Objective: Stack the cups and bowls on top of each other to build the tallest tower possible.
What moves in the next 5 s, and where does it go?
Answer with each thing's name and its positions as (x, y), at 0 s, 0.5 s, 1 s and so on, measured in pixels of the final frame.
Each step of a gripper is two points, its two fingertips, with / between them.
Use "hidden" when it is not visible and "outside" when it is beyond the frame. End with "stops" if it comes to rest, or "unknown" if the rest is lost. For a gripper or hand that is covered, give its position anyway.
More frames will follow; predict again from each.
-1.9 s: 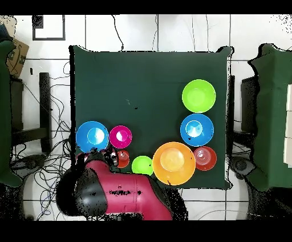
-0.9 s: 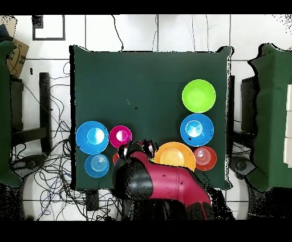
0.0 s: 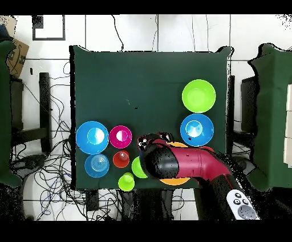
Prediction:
gripper: (147, 135)/(157, 133) (147, 126)/(157, 123) (153, 113)/(163, 110) (169, 108)/(179, 105) (172, 104)/(181, 102) (167, 99)/(176, 96) (166, 95)/(177, 92) (165, 93)/(175, 89) (163, 96)/(173, 92) (162, 102)/(172, 98) (159, 106)/(168, 101)

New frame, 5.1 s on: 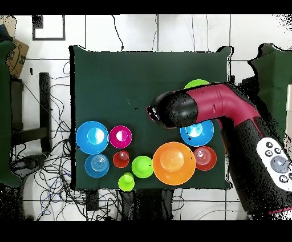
gripper: (154, 110)/(162, 104) (145, 120)/(153, 114) (143, 124)/(150, 118) (143, 126)/(150, 120) (137, 129)/(144, 122) (125, 133)/(131, 126) (120, 135)/(126, 128) (123, 136)/(129, 129) (125, 137)/(131, 130) (129, 139)/(134, 131) (135, 145)/(140, 138)

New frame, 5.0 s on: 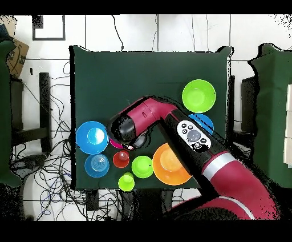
gripper: (133, 143)/(139, 136) (136, 146)/(141, 139) (136, 147)/(141, 140) (136, 148)/(141, 140) (137, 150)/(142, 143) (137, 153)/(142, 146) (140, 155)/(145, 148) (143, 155)/(148, 148) (150, 155)/(155, 148) (153, 158)/(158, 152) (157, 166)/(163, 159)

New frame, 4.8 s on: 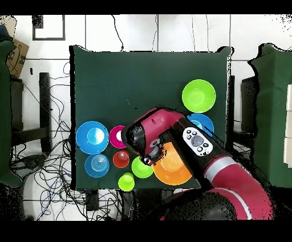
gripper: (155, 163)/(161, 156) (161, 169)/(166, 163) (156, 164)/(162, 157) (150, 160)/(155, 153) (148, 161)/(153, 154) (146, 161)/(151, 154) (147, 161)/(151, 154) (148, 160)/(153, 153) (147, 160)/(151, 152) (145, 157)/(150, 150) (141, 156)/(146, 149)

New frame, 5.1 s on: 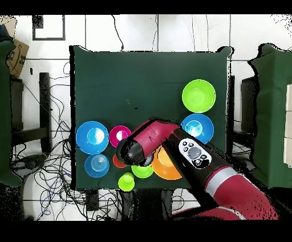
small green bowl: (142, 167) (143, 167) (143, 168) (144, 169) (144, 169) (144, 169) (144, 171) (144, 174) (144, 175) (144, 176) (137, 180)
green cup: (126, 182) (126, 182) (126, 182) (126, 182) (126, 182) (126, 182) (126, 182) (126, 183) (125, 184) (125, 184) (108, 187)
gripper: (140, 157)/(145, 150) (136, 161)/(141, 154) (133, 164)/(137, 157) (133, 165)/(138, 157) (135, 165)/(139, 157) (135, 165)/(139, 157) (134, 169)/(138, 161) (134, 172)/(138, 165) (134, 173)/(138, 165) (134, 173)/(138, 165) (136, 169)/(136, 169)

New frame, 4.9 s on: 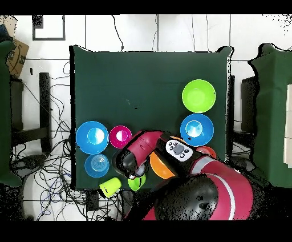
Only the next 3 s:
small green bowl: (137, 180) (137, 180) (136, 180) (139, 178) (139, 173) (139, 172) (142, 171)
green cup: (110, 187) (100, 187) (96, 187) stops
gripper: (136, 170)/(137, 168) (136, 169)/(136, 169) (136, 169)/(136, 169) (139, 168)/(139, 168) (140, 161)/(140, 161) (142, 160)/(142, 160) (152, 156)/(152, 156)

